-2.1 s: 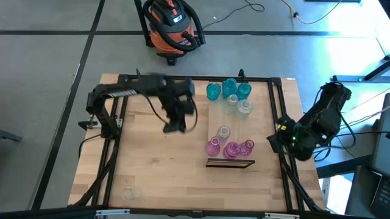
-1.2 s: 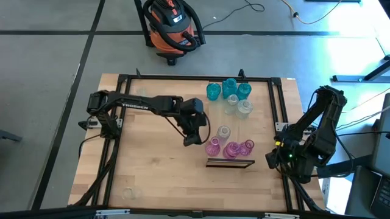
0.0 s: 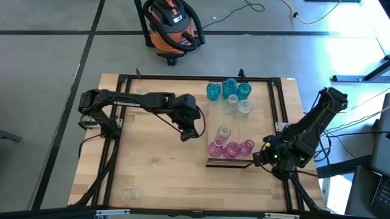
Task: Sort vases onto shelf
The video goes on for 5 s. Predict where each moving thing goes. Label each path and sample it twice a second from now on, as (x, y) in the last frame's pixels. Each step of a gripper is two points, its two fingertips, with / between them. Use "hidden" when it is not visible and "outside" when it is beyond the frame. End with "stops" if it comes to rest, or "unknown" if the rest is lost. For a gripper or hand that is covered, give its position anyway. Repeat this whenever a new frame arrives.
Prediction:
wooden shelf with black ends: (230, 124) (224, 123) (218, 121) (212, 120) (209, 118) (205, 117) stops
round teal vase: (213, 91) (211, 89) (209, 86) (207, 83) (205, 82) (203, 80) stops
teal bottle vase: (229, 88) (227, 86) (225, 85) (222, 84) (220, 83) (218, 82) stops
ribbed teal vase: (243, 92) (241, 92) (238, 91) (236, 91) (233, 91) (231, 91) stops
small clear vase: (231, 104) (227, 102) (223, 101) (219, 99) (216, 98) (212, 96) stops
wide clear vase: (244, 109) (239, 109) (235, 108) (230, 108) (227, 107) (223, 106) stops
tall clear vase: (223, 135) (215, 132) (208, 128) (200, 125) (195, 122) (190, 119) (186, 117) stops
pink narrow-neck vase: (215, 147) (207, 143) (198, 139) (190, 134) (184, 131) (179, 127) (175, 125) stops
round pink vase: (232, 150) (222, 147) (213, 144) (204, 141) (198, 138) (191, 136) (188, 134) stops
small pink vase: (246, 148) (237, 146) (227, 145) (218, 143) (211, 141) (205, 139) (200, 137) stops
robot's left gripper: (198, 135)/(198, 135) (188, 126)/(188, 126) (180, 122)/(180, 122) (175, 119)/(175, 119) (166, 112)/(166, 112) (153, 108)/(153, 108) (149, 108)/(149, 108) (147, 105)/(147, 105) (151, 103)/(151, 103) stops
robot's right gripper: (256, 158)/(256, 158) (245, 161)/(245, 161) (232, 157)/(232, 157) (224, 149)/(224, 149) (221, 143)/(221, 143) (210, 146)/(210, 146) (207, 144)/(207, 144) (227, 152)/(230, 150) (224, 154)/(234, 148) (223, 155)/(230, 151) (228, 155)/(229, 155)

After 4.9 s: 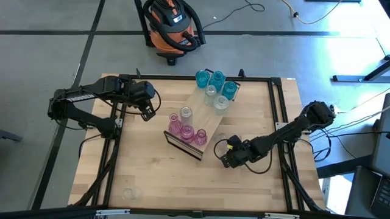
clear textured glass bottle vase: (221, 141) (233, 138) (235, 138) (234, 138) (232, 140) (239, 150) (257, 167) (268, 173) (265, 178) (261, 182) (258, 184)
robot's left gripper: (150, 103)/(150, 103) (151, 107)/(151, 107) (150, 117)/(150, 117) (148, 114)/(148, 114) (146, 114)/(146, 114) (146, 113)/(146, 113) (149, 112)/(149, 112) (150, 113)/(150, 113) stops
robot's right gripper: (226, 155)/(229, 154) (238, 156)/(238, 156) (234, 142)/(239, 138) (230, 148)/(239, 147) (227, 150)/(235, 149) (232, 156)/(233, 156) (260, 177)/(262, 177) (275, 179)/(277, 177) (268, 182)/(270, 181) (264, 186)/(266, 184) (258, 187)/(263, 184)

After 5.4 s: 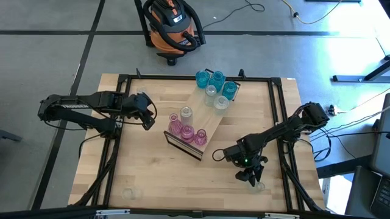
clear textured glass bottle vase: (257, 186) (257, 187) (257, 188) (258, 188) (258, 188) (260, 188) (258, 176) (254, 157) (250, 139) (246, 135) (242, 132)
tall clear vase: (186, 117) (186, 117) (186, 117) (186, 117) (186, 117) (186, 117) (187, 118) (187, 118) (187, 118) (191, 121) (195, 124)
pink narrow-neck vase: (175, 125) (175, 125) (175, 125) (175, 125) (175, 125) (175, 125) (176, 125) (176, 126) (177, 127) (183, 131) (189, 136)
round pink vase: (188, 134) (188, 134) (188, 134) (188, 134) (188, 134) (188, 134) (188, 134) (189, 135) (190, 135) (196, 139) (202, 143)
small pink vase: (200, 137) (200, 137) (200, 137) (200, 137) (200, 137) (200, 137) (201, 138) (202, 138) (202, 139) (209, 141) (216, 144)
robot's left gripper: (153, 114)/(153, 114) (154, 116)/(154, 116) (153, 115)/(153, 115) (152, 115)/(152, 115) (152, 115)/(152, 115) (152, 115)/(152, 115) (153, 115)/(153, 115) (158, 121)/(158, 121) (169, 133)/(170, 133) (177, 139)/(177, 139) (186, 143)/(186, 143)
robot's right gripper: (253, 186)/(258, 182) (249, 167)/(253, 163) (266, 170)/(270, 167) (263, 186)/(267, 182) (262, 185)/(267, 181) (261, 186)/(262, 185) (260, 177)/(260, 176) (252, 149)/(252, 149) (257, 139)/(257, 139) (256, 131)/(256, 131) (249, 125)/(249, 125)

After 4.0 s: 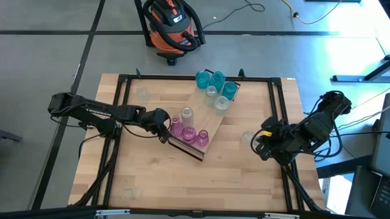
clear textured glass bottle vase: (250, 139) (246, 135) (242, 132) (238, 128) (236, 129) (234, 129) (232, 129) (229, 131) (226, 132) (221, 131) (219, 131)
wooden shelf with black ends: (204, 116) (206, 118) (209, 120) (211, 122) stops
round teal vase: (202, 80) (203, 82) (203, 84) (203, 86) stops
small clear vase: (210, 96) (212, 98) (214, 100) (216, 102) stops
wide clear vase: (221, 106) (223, 107) (226, 108) (228, 109) (229, 109) (229, 109) (230, 109) (230, 109) (230, 109) hidden hidden
tall clear vase: (187, 118) (191, 121) (195, 124) (199, 127) stops
pink narrow-neck vase: (177, 127) (183, 131) (189, 136) (195, 141) (196, 142) (197, 143) (198, 143) stops
round pink vase: (190, 135) (196, 139) (202, 143) (209, 147) (210, 148) (211, 148) (212, 149) stops
small pink vase: (202, 139) (209, 141) (216, 144) (223, 147) (224, 147) (225, 147) (226, 147) stops
robot's left gripper: (169, 133)/(170, 133) (177, 139)/(177, 139) (186, 143)/(186, 143) (186, 143)/(186, 143) (180, 137)/(180, 137) (182, 142)/(182, 142) (189, 145)/(189, 145) (195, 147)/(195, 147) (191, 143)/(191, 143) (187, 136)/(187, 136) (187, 136)/(187, 136)
robot's right gripper: (257, 139)/(257, 139) (256, 131)/(256, 131) (249, 125)/(249, 125) (244, 125)/(244, 125) (243, 125)/(243, 125) (239, 123)/(239, 123) (239, 127)/(239, 127) (237, 130)/(237, 130) (234, 130)/(234, 130) (224, 130)/(224, 130) (220, 128)/(221, 126)

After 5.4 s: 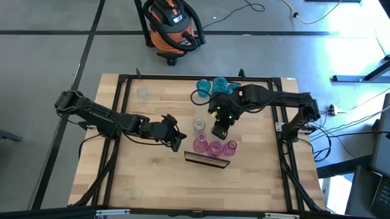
clear textured glass bottle vase: (218, 130) (216, 130) (215, 129) (216, 128) (218, 128) (218, 127) (218, 127) (218, 126) (218, 126) (218, 127) (230, 130)
tall clear vase: (199, 128) (199, 128) (199, 128) (199, 128) (199, 128) (198, 128) (198, 128) (198, 128) (198, 128) (199, 128) (207, 134)
pink narrow-neck vase: (200, 144) (200, 144) (200, 144) (200, 144) (200, 144) (199, 143) (198, 143) (196, 143) (196, 143) (196, 144) (207, 149)
round pink vase: (214, 149) (214, 149) (214, 149) (214, 149) (214, 149) (213, 149) (212, 148) (210, 148) (210, 148) (211, 148) (223, 152)
robot's left gripper: (187, 136)/(187, 136) (186, 136)/(186, 136) (186, 136)/(186, 136) (186, 136)/(186, 136) (181, 131)/(181, 131) (172, 121)/(172, 121) (171, 117)/(171, 117) (171, 123)/(171, 123) (182, 142)/(182, 142) (188, 148)/(188, 148) (201, 158)/(201, 158)
robot's right gripper: (216, 130)/(218, 127) (214, 131)/(216, 127) (213, 129)/(215, 125) (215, 125)/(217, 122) (232, 120)/(234, 117) (237, 140)/(240, 139) (234, 150)/(235, 150) (236, 150)/(237, 150) (255, 141)/(256, 141) (258, 147)/(259, 147) (257, 146)/(258, 145)

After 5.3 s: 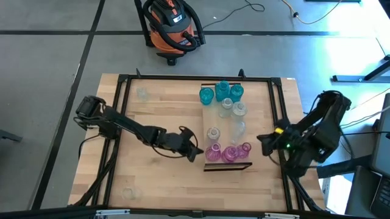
clear textured glass bottle vase: (238, 132) (239, 132) (239, 133) (239, 134) (238, 135) (239, 137) (240, 131) (241, 126) (232, 120) (216, 114) (207, 110)
robot's left gripper: (204, 152)/(204, 152) (190, 131)/(190, 131) (187, 116)/(187, 116) (187, 116)/(187, 116) (185, 115)/(185, 115) (185, 114)/(185, 114) (185, 114)/(185, 114) (185, 114)/(185, 114) (190, 115)/(190, 115) (190, 111)/(190, 111) (191, 100)/(191, 107)
robot's right gripper: (257, 137)/(258, 137) (260, 133)/(265, 132) (248, 126)/(259, 130) (233, 123)/(246, 128) (232, 128)/(244, 132) (237, 129)/(246, 132) (240, 123)/(249, 126) (237, 116)/(246, 119) (231, 110)/(238, 113) (213, 97)/(214, 105) (201, 94)/(201, 103)

